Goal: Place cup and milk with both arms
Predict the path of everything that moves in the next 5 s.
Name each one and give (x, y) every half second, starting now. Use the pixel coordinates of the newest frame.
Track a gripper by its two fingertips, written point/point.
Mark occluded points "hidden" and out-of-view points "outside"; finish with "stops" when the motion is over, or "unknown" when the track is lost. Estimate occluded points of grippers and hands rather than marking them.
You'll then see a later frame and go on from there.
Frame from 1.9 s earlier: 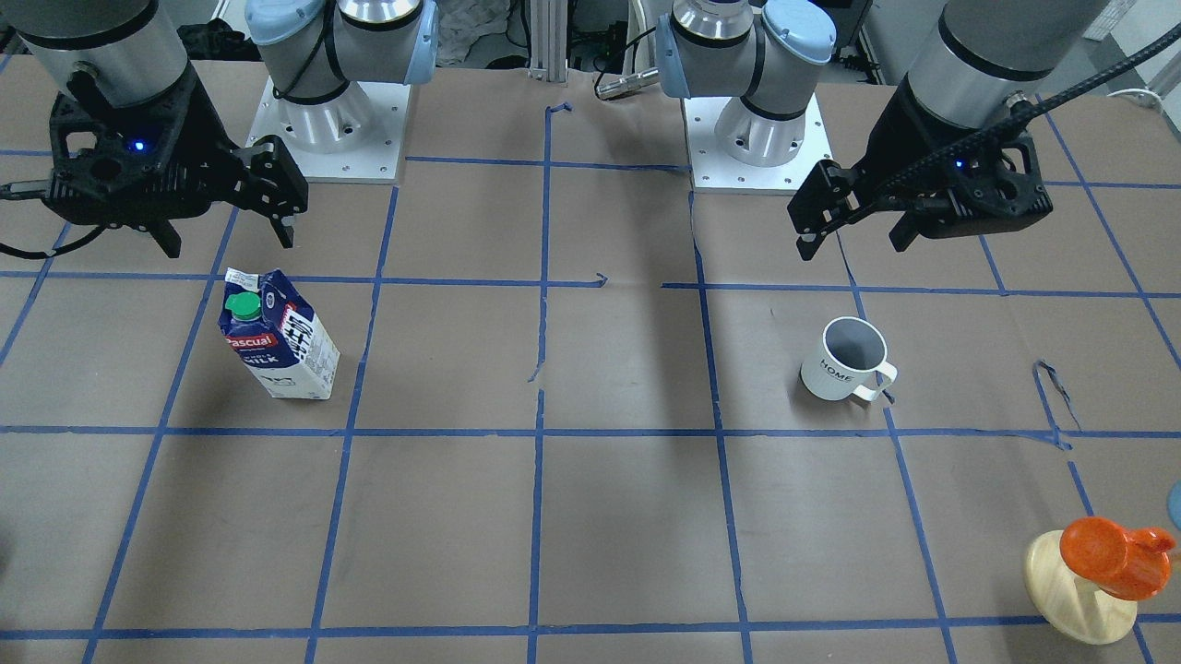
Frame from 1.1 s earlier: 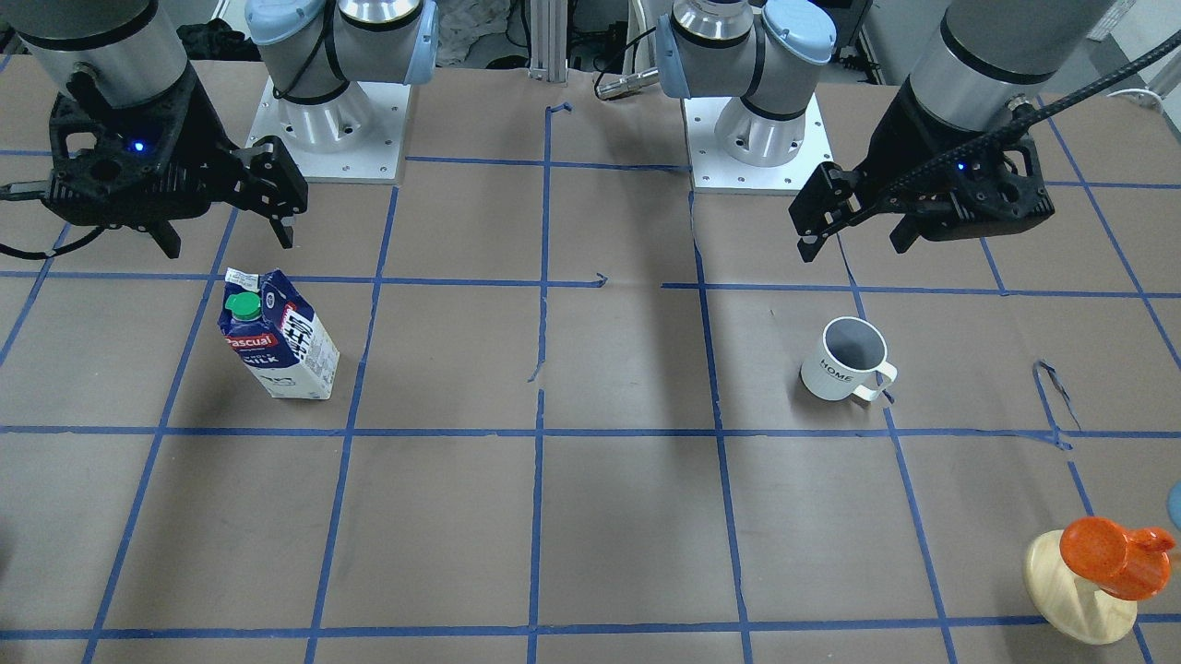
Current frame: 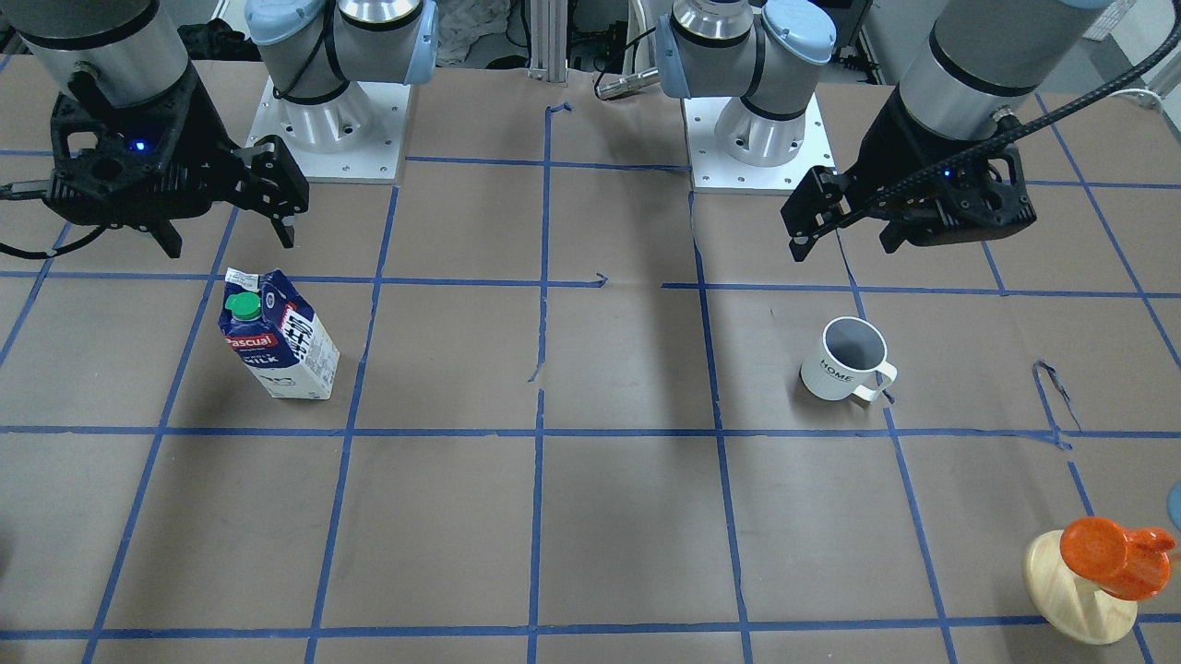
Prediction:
white mug: (845, 360) (845, 360) (845, 360) (845, 360) (845, 360) (845, 360) (852, 371) (854, 385) (798, 437) (712, 450) (625, 462)
robot's left gripper: (880, 246)/(798, 255) (886, 247)/(804, 257) (937, 268)/(862, 287) (952, 307)/(892, 329) (916, 317)/(862, 338) (902, 328)/(851, 349) (873, 343)/(861, 348) (879, 365)/(876, 366) (820, 408)/(818, 410) (717, 425)/(715, 427) (631, 436)/(628, 438)

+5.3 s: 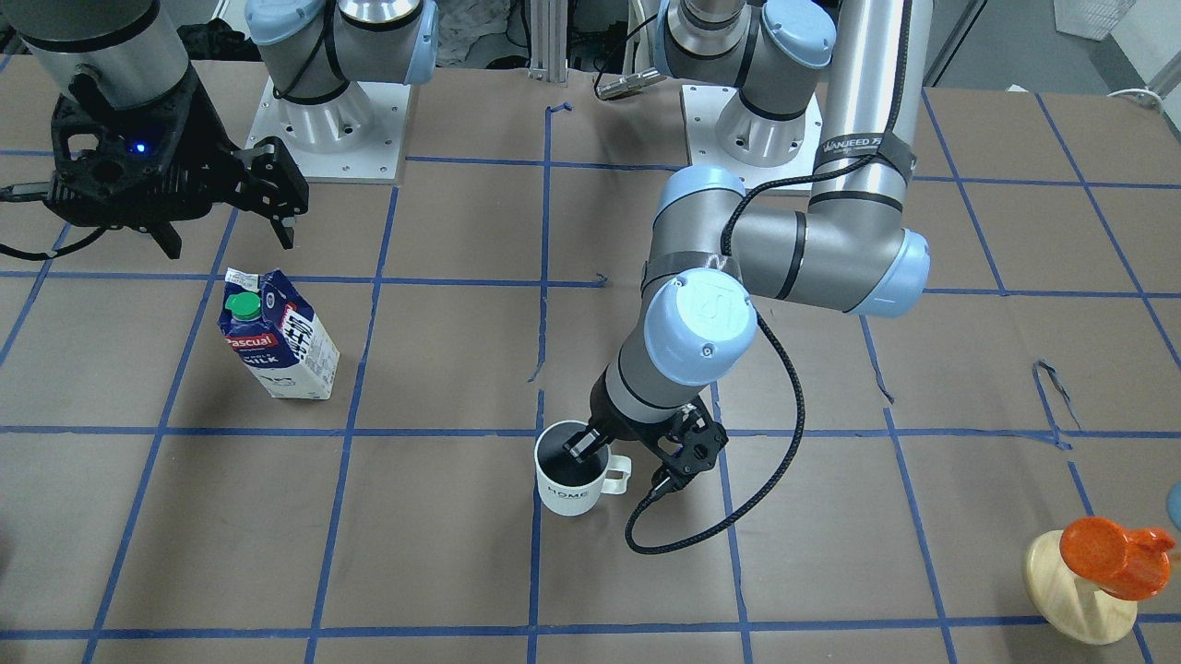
white mug: (578, 469) (556, 457) stops
blue and white milk carton: (279, 336) (279, 336) (279, 336) (279, 336) (279, 336) (279, 336) (279, 336) (279, 340) (305, 353) (334, 368) (383, 403)
robot's left gripper: (596, 439)/(594, 442) (571, 430)/(568, 433) (566, 419)/(555, 429) (621, 412)/(580, 444) (800, 391)/(733, 420) (938, 336)/(849, 350) (987, 306)/(899, 321) (985, 294)/(898, 309) (992, 285)/(903, 298) (998, 279)/(907, 290) (1006, 275)/(911, 281)
robot's right gripper: (285, 241)/(182, 249) (285, 241)/(182, 249) (284, 241)/(181, 249) (287, 241)/(185, 250) (295, 266)/(197, 274) (290, 304)/(206, 309) (296, 306)/(225, 309) (277, 312)/(245, 314) (271, 324)/(240, 326) (340, 326)/(309, 328) (373, 368)/(342, 369)

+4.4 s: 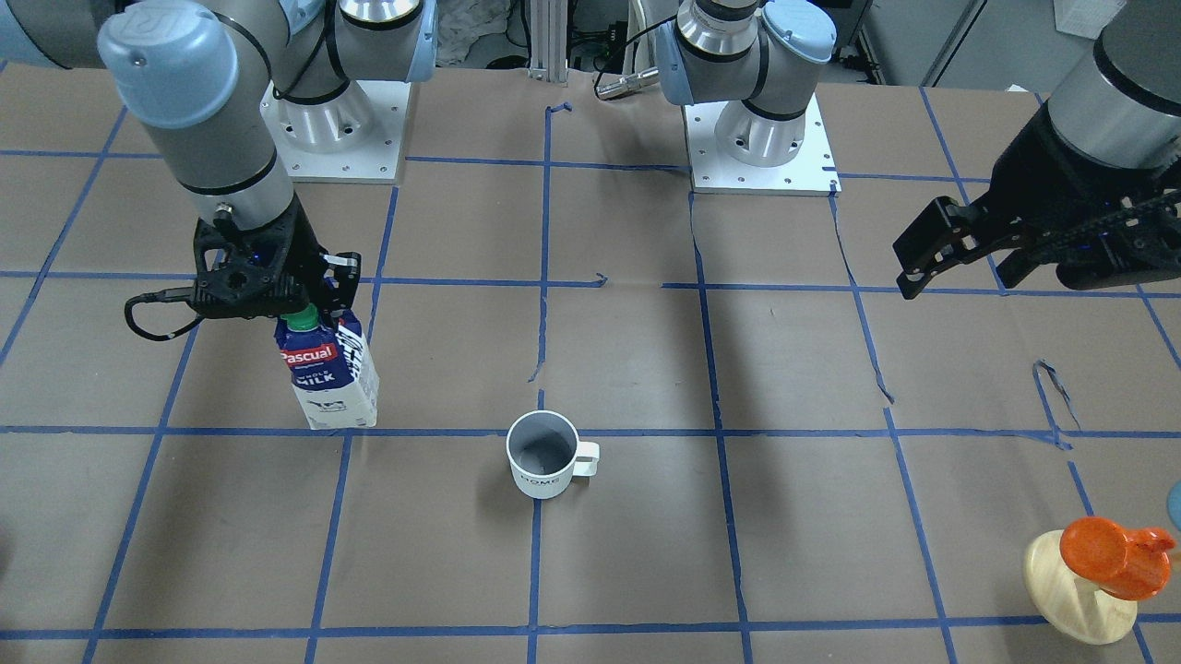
blue and white milk carton: (328, 363) (377, 398) (427, 433) (444, 432) stops
robot's left gripper: (998, 280)/(907, 291) (1005, 276)/(910, 283) (994, 273)/(900, 275) (985, 274)/(891, 276) (983, 274)/(889, 276) (988, 268)/(893, 271) (971, 245)/(874, 247) (922, 234)/(827, 231) (911, 236)/(818, 232) stops
robot's right gripper: (331, 326)/(299, 329) (367, 358)/(336, 360) (435, 406)/(404, 407) (459, 408)/(427, 407) (469, 401)/(403, 400) (415, 319)/(320, 312) (340, 202)/(238, 195) (343, 189)/(243, 188) stops

